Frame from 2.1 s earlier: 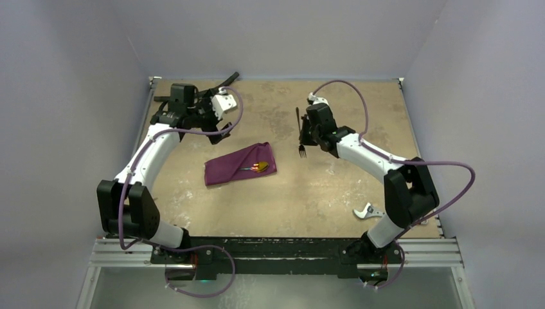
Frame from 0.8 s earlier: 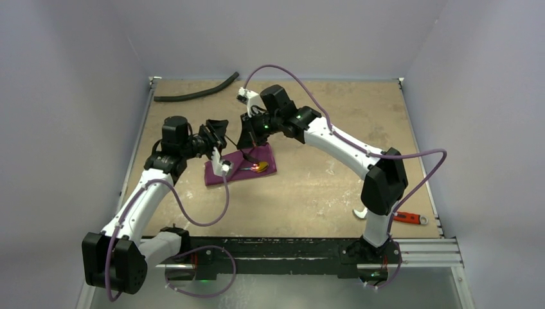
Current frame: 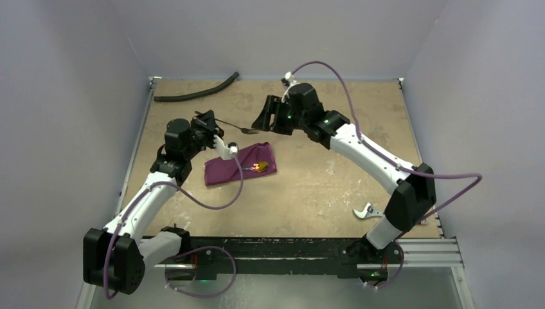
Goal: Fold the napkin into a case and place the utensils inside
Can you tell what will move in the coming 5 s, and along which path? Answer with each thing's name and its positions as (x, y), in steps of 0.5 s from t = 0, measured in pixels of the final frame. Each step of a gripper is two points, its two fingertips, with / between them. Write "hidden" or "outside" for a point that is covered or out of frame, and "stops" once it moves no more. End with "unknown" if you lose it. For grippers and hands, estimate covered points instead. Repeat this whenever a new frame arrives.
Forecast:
dark metal fork: (227, 123) (225, 121) (231, 122) (247, 127) (264, 139) (275, 157) (272, 157) (267, 156) (256, 158) (247, 159) (245, 162)
folded purple napkin: (241, 165) (241, 165) (241, 165) (241, 165) (241, 165) (241, 165) (241, 165) (240, 165) (237, 164) (229, 165) (227, 166)
iridescent gold spoon: (252, 168) (252, 168) (252, 168) (252, 168) (252, 168) (252, 168) (252, 168) (251, 168) (247, 167) (240, 167) (238, 168)
robot's left gripper: (213, 112)/(213, 113) (209, 110)/(209, 111) (206, 110)/(206, 111) (210, 110)/(213, 134) (199, 152)/(212, 171) (199, 156)/(211, 169) (201, 160)/(208, 168) (202, 162)/(206, 167) (202, 162)/(205, 167) (201, 162)/(204, 167) (197, 153)/(201, 158)
robot's right gripper: (253, 126)/(267, 128) (250, 123)/(260, 129) (252, 120)/(253, 121) (263, 120)/(263, 120) (293, 136)/(293, 136) (298, 147)/(298, 147) (296, 145)/(296, 145) (289, 145)/(289, 145) (279, 146)/(279, 146) (266, 147)/(266, 147) (266, 150)/(266, 150)

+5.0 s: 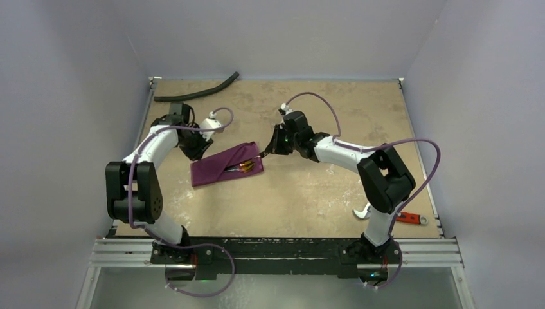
dark metal fork: (245, 162) (243, 165) (242, 166) (239, 166) (236, 166) stops
robot's left gripper: (197, 153)/(201, 158) (180, 160)/(184, 165) (182, 163)/(185, 166) (188, 160)/(191, 163) (190, 160)/(192, 163) (190, 161)/(192, 163) (191, 161)/(192, 163) (192, 161)/(193, 163) (202, 161)/(203, 163) (176, 122)/(197, 131) (197, 141)/(217, 148)
robot's right gripper: (266, 150)/(266, 150) (263, 152)/(263, 152) (261, 155)/(261, 155) (258, 151)/(258, 151) (252, 152)/(252, 152) (245, 152)/(245, 152) (242, 153)/(249, 154) (256, 144)/(266, 144) (297, 124)/(314, 128) (337, 131)/(359, 139) (361, 135)/(383, 145)

